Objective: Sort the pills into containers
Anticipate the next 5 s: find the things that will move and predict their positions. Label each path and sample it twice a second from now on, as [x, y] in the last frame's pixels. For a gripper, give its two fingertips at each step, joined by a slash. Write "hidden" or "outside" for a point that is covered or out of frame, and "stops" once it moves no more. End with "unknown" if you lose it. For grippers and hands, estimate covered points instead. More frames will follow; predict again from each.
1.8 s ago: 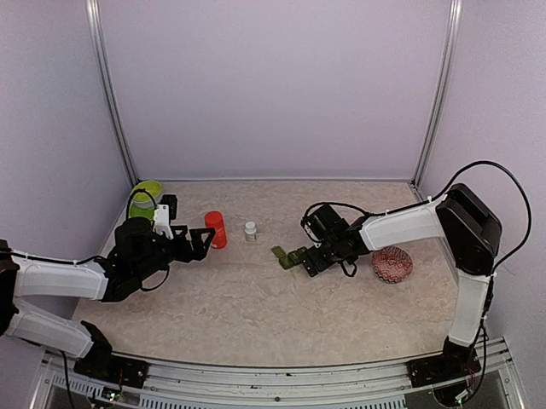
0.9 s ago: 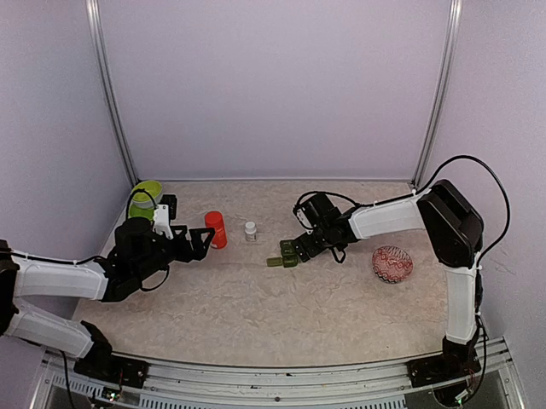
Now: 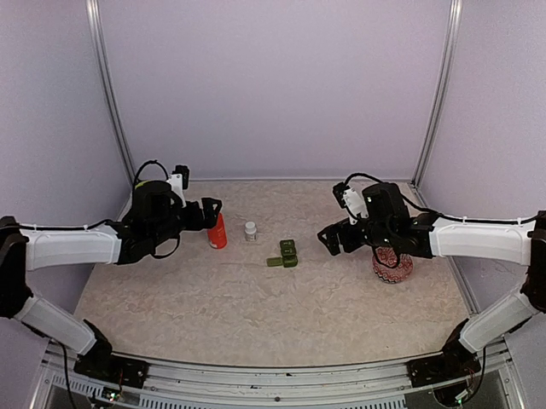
red pill bottle: [217, 233] [217, 233] [217, 233] [219, 233] [222, 235] [225, 236] [246, 248] [273, 257] [281, 260] [281, 258] [281, 256]
red bottle cap: [213, 217] [213, 217] [213, 217] [215, 218] [218, 219] [222, 220] [237, 231] [256, 241] [262, 246] stops
robot's left gripper: [190, 204]/[219, 203] [195, 217]/[222, 217] [198, 222]/[223, 222] [203, 219]/[224, 221] [205, 221]/[222, 223] [211, 224]/[228, 227] [227, 231]/[240, 237] [255, 238]/[260, 251] [262, 246]/[264, 263] [261, 240]/[263, 258] [261, 239]/[263, 256]
robot's right gripper: [320, 235]/[348, 222] [325, 225]/[354, 214] [325, 230]/[354, 219] [323, 234]/[352, 223] [321, 237]/[350, 226] [311, 248]/[337, 232] [294, 272]/[308, 248] [288, 272]/[290, 240] [280, 283]/[274, 251] [281, 280]/[275, 253] [279, 278]/[274, 259]

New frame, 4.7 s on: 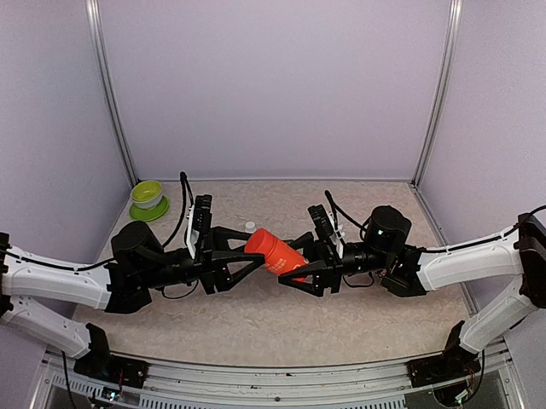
red pill bottle: [281, 256] [281, 256] [287, 257] [289, 261] [289, 267] [288, 272] [289, 270] [289, 264] [288, 262] [289, 266] [289, 267]
red bottle cap: [260, 244] [260, 242] [267, 243] [270, 248] [268, 255] [266, 262] [268, 260] [270, 253] [269, 250] [268, 255] [268, 255]
robot's left gripper: [260, 240]/[263, 257] [260, 238]/[264, 254] [254, 233]/[268, 250] [255, 232]/[260, 270] [268, 251]/[266, 280] [265, 247]/[265, 274] [266, 250]/[266, 272] [265, 243]/[272, 250] [267, 241]/[275, 254] [260, 238]/[263, 260] [262, 248]/[262, 259]
robot's right gripper: [279, 279]/[274, 257] [279, 276]/[275, 258] [284, 269]/[287, 252] [292, 290]/[287, 273] [292, 294]/[285, 278] [290, 294]/[284, 279] [290, 295]/[284, 279] [287, 281]/[289, 264] [287, 280]/[289, 263] [289, 286]/[288, 269] [289, 287]/[288, 271]

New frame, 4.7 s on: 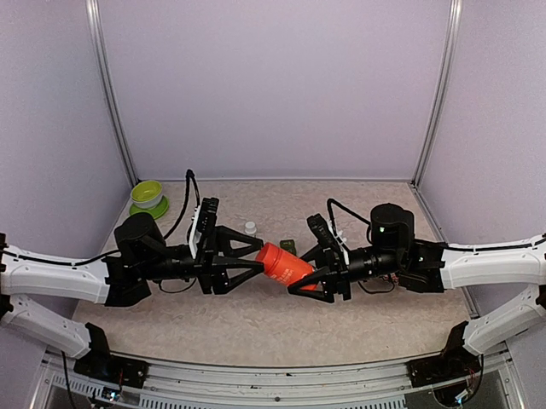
red pill bottle: [289, 268] [288, 266] [288, 268] [288, 266] [290, 259] [291, 256] [292, 261] [290, 268] [292, 260] [291, 252] [277, 262]
red bottle cap: [268, 256] [268, 254] [267, 257] [268, 255] [271, 248] [272, 245] [271, 249] [269, 257] [272, 250] [272, 242] [257, 251]
robot's left gripper: [262, 244]/[262, 266] [262, 245]/[262, 261] [263, 241]/[264, 268] [264, 247]/[265, 264] [265, 243]/[270, 252] [266, 242]/[274, 248] [265, 240]/[267, 257] [268, 250]/[267, 269] [271, 243]/[273, 256] [270, 238]/[277, 245] [269, 224]/[273, 236]
robot's right gripper: [289, 288]/[288, 271] [289, 286]/[288, 270] [289, 288]/[287, 271] [290, 288]/[287, 272] [289, 279]/[292, 261] [289, 276]/[293, 257] [292, 280]/[293, 261] [291, 290]/[289, 272] [291, 282]/[293, 263] [290, 272]/[295, 252] [275, 281]/[279, 263]

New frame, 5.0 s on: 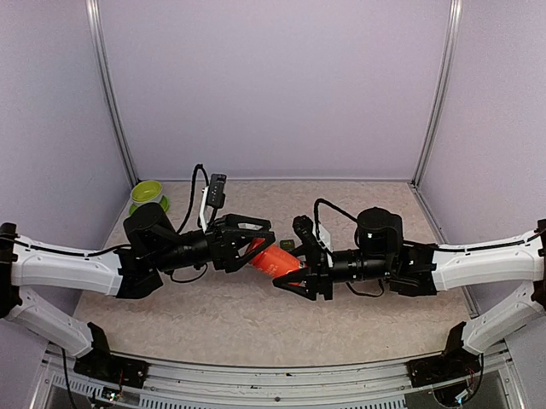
robot's left gripper: [269, 224]/[273, 237] [270, 229]/[275, 243] [268, 233]/[274, 248] [265, 236]/[270, 247] [264, 236]/[268, 242] [264, 243]/[268, 246] [260, 244]/[266, 244] [249, 233]/[263, 231] [264, 233]/[266, 251] [268, 239]/[270, 261] [266, 241]/[269, 259]
robot's right gripper: [275, 282]/[279, 263] [272, 277]/[278, 260] [276, 272]/[283, 255] [280, 274]/[286, 256] [280, 274]/[285, 256] [283, 278]/[289, 259] [281, 277]/[287, 258] [283, 277]/[290, 258] [280, 288]/[282, 268] [278, 286]/[280, 267] [280, 279]/[284, 260]

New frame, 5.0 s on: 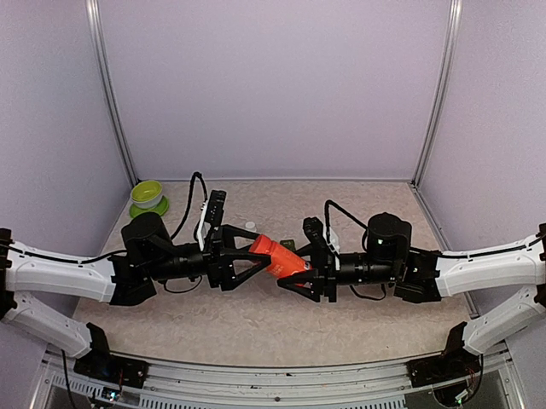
red pill bottle: [282, 261] [282, 260] [283, 260] [285, 262] [291, 260] [303, 255] [308, 255] [308, 258] [309, 260] stops
red bottle cap: [260, 248] [259, 248] [259, 249] [259, 255] [248, 275] [226, 312] [218, 312] hidden hidden hidden hidden
robot's left gripper: [266, 240]/[270, 260] [264, 243]/[268, 255] [263, 244]/[267, 250] [261, 250]/[268, 250] [253, 242]/[262, 238] [222, 249]/[238, 246] [203, 271]/[231, 269] [204, 296]/[226, 297] [211, 306]/[225, 309] [211, 316]/[225, 320] [211, 307]/[231, 313]
robot's right gripper: [280, 279]/[284, 260] [281, 279]/[284, 260] [282, 278]/[287, 259] [283, 280]/[289, 260] [285, 279]/[291, 259] [300, 273]/[308, 253] [303, 274]/[310, 254] [304, 278]/[311, 258] stops

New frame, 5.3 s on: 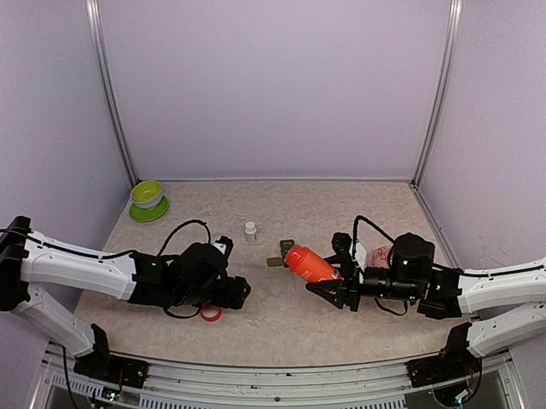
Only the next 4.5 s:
red pill bottle: [312, 267] [314, 262] [328, 262] [330, 261] [330, 262] [329, 263] [327, 265] [323, 269] [314, 275] [307, 279]
green pill organizer: [286, 255] [286, 255] [286, 255] [286, 255] [286, 255] [286, 255] [284, 258] [279, 264] [275, 267] [275, 267]
robot's left gripper: [220, 283]/[249, 290] [237, 255]/[267, 258] [261, 243]/[290, 246] [275, 232]/[302, 236] [277, 239]/[297, 242] [276, 241]/[294, 245] [273, 243]/[291, 247] [265, 249]/[284, 252] [263, 255]/[284, 256] [260, 257]/[281, 258]
robot's right gripper: [308, 284]/[315, 266] [309, 279]/[319, 264] [321, 277]/[333, 264] [324, 275]/[336, 263] [324, 276]/[336, 263] [323, 278]/[335, 266] [322, 279]/[334, 267] [320, 282]/[332, 269] [311, 289]/[322, 275] [305, 293]/[316, 279]

